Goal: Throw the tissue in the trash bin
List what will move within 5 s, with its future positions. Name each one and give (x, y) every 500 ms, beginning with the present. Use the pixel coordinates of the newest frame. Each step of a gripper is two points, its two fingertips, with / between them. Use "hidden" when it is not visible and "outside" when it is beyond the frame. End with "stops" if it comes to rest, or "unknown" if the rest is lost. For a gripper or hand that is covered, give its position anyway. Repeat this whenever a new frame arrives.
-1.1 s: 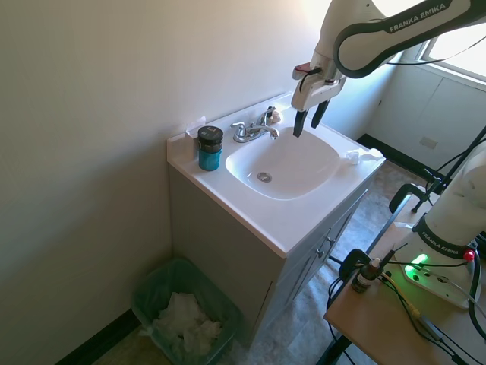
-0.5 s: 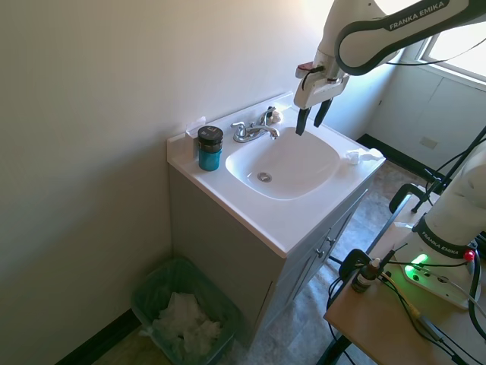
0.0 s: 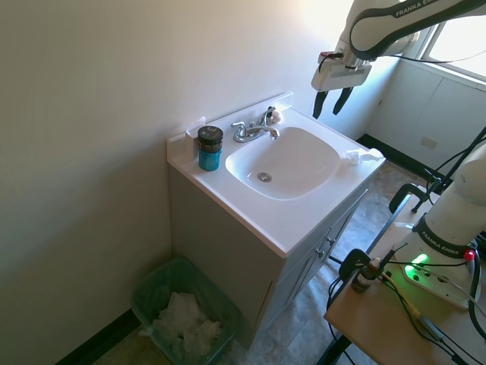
crumpled white tissue: (363, 156) (363, 156) (363, 156) (363, 157) (359, 156) (356, 153) (354, 141) (328, 134) (293, 143) (250, 174) (220, 208)
gripper: (337, 113)/(318, 117) (359, 126)/(340, 130) (375, 141)/(357, 146) (371, 153)/(354, 158) (363, 157)/(349, 162) (360, 156)/(352, 159) (355, 145)/(353, 146) (331, 131)/(331, 131) (295, 145)/(295, 145) (246, 167)/(246, 167) (221, 215)/(221, 215)

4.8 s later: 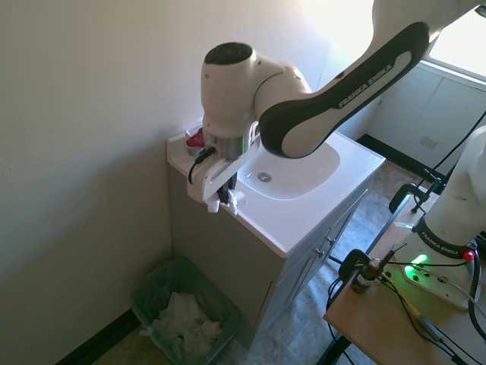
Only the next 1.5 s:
crumpled white tissue: (226, 201) (211, 220) (209, 225) (208, 259)
gripper: (227, 201)/(227, 201) (212, 220)/(212, 220) (212, 223)/(209, 226) (217, 221)/(206, 234)

